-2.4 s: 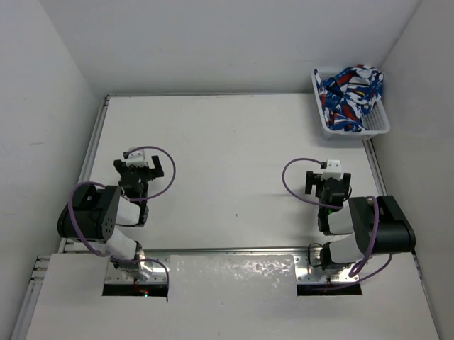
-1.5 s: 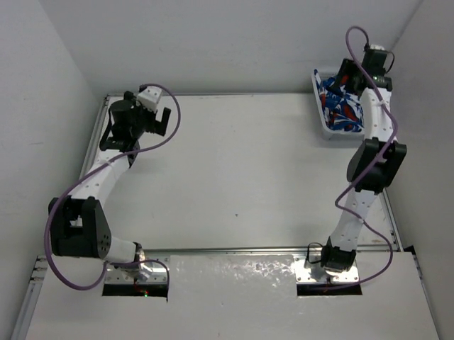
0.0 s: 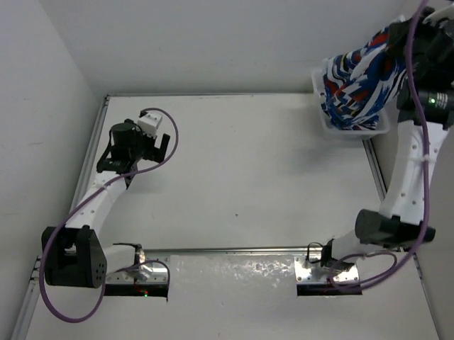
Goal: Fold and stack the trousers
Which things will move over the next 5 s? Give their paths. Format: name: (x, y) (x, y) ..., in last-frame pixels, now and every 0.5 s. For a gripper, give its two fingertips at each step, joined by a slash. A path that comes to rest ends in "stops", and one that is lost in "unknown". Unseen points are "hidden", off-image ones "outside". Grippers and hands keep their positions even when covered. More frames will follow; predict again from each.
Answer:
blue patterned trousers: (362, 84) (300, 97) (259, 154) (261, 161) (261, 162) (265, 164) (206, 166) (206, 165) (210, 166) stops
robot's left gripper: (141, 137)/(164, 147) (122, 137)/(148, 137) (108, 122)/(135, 121) (184, 144)/(197, 160) (210, 156)/(214, 178) (220, 154)/(220, 154) (146, 85)/(146, 85) (188, 67)/(189, 67) (220, 93)/(238, 106) (125, 123)/(144, 125) (154, 182)/(168, 188)
robot's right gripper: (394, 23)/(394, 23) outside (249, 83)/(271, 86) (273, 137)/(282, 136) (264, 129)/(285, 129) (279, 154)/(281, 154) (209, 160)/(209, 160) (208, 163)/(215, 160) (273, 143)/(289, 142) (202, 139)/(217, 129) (198, 163)/(206, 155)

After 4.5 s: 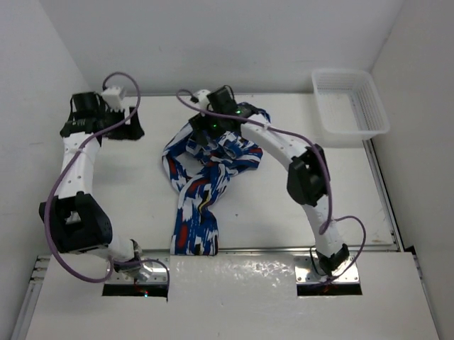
blue patterned trousers: (211, 166) (211, 166) (215, 168) (223, 170) (243, 169) (257, 157) (261, 135) (254, 140) (247, 145) stops
robot's left gripper: (125, 131)/(144, 133) (155, 183)/(169, 189) (155, 177)/(169, 184) (163, 173)/(178, 183) (186, 199)/(197, 216) (176, 176)/(176, 176) (107, 91)/(107, 91) (38, 45)/(38, 45) (132, 74)/(140, 79) (139, 116)/(152, 122) (146, 150)/(159, 153)
robot's right gripper: (199, 141)/(213, 131) (200, 161)/(206, 155) (210, 159)/(210, 159) (249, 129)/(249, 129) (301, 116)/(301, 116) (322, 110)/(322, 110) (366, 70)/(366, 70) (410, 66)/(410, 66) (330, 100)/(332, 100) (325, 127)/(348, 133) (318, 170)/(335, 181)

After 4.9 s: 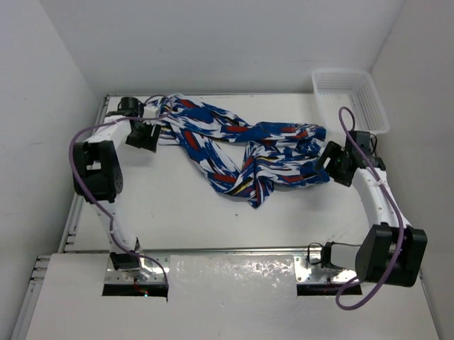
blue patterned trousers: (244, 147) (244, 147) (241, 147) (225, 146) (225, 159) (223, 149) (234, 174) (238, 183) stops
robot's left gripper: (142, 147)/(154, 150) (153, 141)/(166, 142) (160, 143)/(160, 143) (62, 148)/(62, 148) (67, 177)/(67, 177) (60, 141)/(60, 141) (75, 217)/(75, 217) (64, 218)/(81, 219) (87, 168)/(99, 172) (82, 198)/(98, 201) (91, 191)/(91, 191)
robot's right gripper: (316, 168)/(333, 178) (314, 175)/(330, 186) (315, 179)/(322, 184) (342, 160)/(342, 160) (353, 175)/(353, 175) (361, 153)/(361, 153) (351, 224)/(351, 224) (357, 215)/(365, 234) (379, 174)/(394, 194) (345, 198)/(353, 205) (336, 217)/(342, 223)

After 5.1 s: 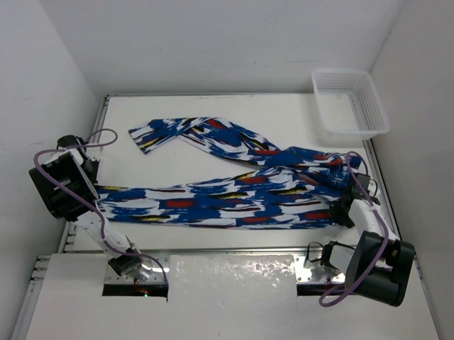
blue patterned trousers: (238, 181) (237, 181) (236, 181) (232, 181) (227, 182) (224, 183) (224, 183) (224, 183) (222, 182) (225, 183) (228, 184)
robot's left gripper: (91, 187)/(91, 187) (94, 168)/(102, 169) (140, 147)/(151, 155) (139, 144)/(139, 144) (97, 113)/(97, 113) (109, 128)/(109, 128) (108, 130)/(108, 130) (107, 131)/(107, 131) (80, 121)/(80, 121) (74, 128)/(74, 128) (99, 130)/(99, 130)
robot's right gripper: (336, 217)/(343, 223) (337, 207)/(350, 217) (348, 165)/(365, 178) (345, 166)/(362, 178) (348, 152)/(363, 166) (336, 143)/(350, 158) (331, 140)/(345, 153) (325, 155)/(329, 159) (350, 144)/(350, 144) (355, 154)/(355, 154) (353, 151)/(353, 151)

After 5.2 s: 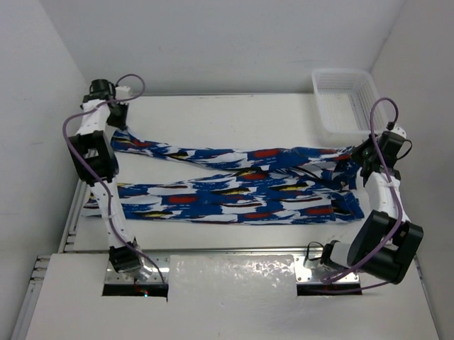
blue patterned trousers: (230, 184) (230, 184) (230, 184) (230, 184) (233, 183) (240, 182) (240, 183) (240, 183) (239, 181) (238, 181) (240, 192)
robot's left gripper: (122, 127)/(123, 128) (98, 123)/(105, 121) (101, 144)/(109, 142) (112, 152)/(116, 152) (97, 143)/(97, 143) (100, 138)/(110, 140) (107, 141)/(123, 142) (120, 151)/(132, 150) (118, 140)/(118, 140) (78, 144)/(78, 144) (90, 180)/(90, 180)
robot's right gripper: (354, 149)/(354, 149) (354, 152)/(354, 152) (355, 152)/(355, 152) (356, 153)/(356, 153) (361, 143)/(361, 143) (361, 138)/(361, 138) (355, 150)/(355, 150) (354, 149)/(354, 149) (358, 143)/(358, 143) (360, 145)/(360, 145) (363, 187)/(363, 187)

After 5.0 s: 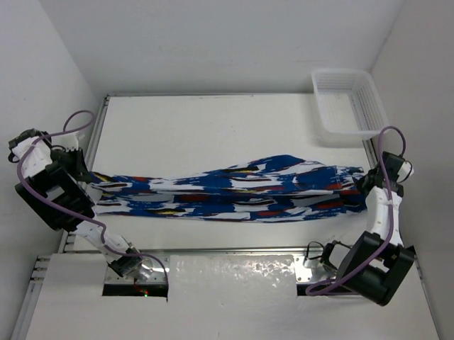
blue patterned trousers: (240, 192) (240, 194) (240, 196) (240, 197) (233, 188) (228, 181) (228, 181) (221, 179) (204, 173) (227, 174) (231, 176)
robot's left gripper: (90, 180)/(90, 180) (92, 196)/(92, 196) (79, 201)/(93, 200) (114, 209)/(126, 210) (101, 205)/(115, 205) (71, 192)/(86, 189) (93, 192)/(105, 189) (95, 191)/(96, 191) (103, 123)/(104, 123) (190, 142)/(190, 142) (219, 161)/(225, 168)
robot's right gripper: (363, 188)/(363, 188) (363, 200)/(363, 200) (373, 188)/(389, 208) (324, 180)/(324, 180) (311, 183)/(311, 183) (315, 172)/(317, 172) (317, 172)/(319, 173) (322, 174)/(324, 174) (323, 184)/(325, 185) (314, 190)/(316, 191) (312, 188)/(315, 189)

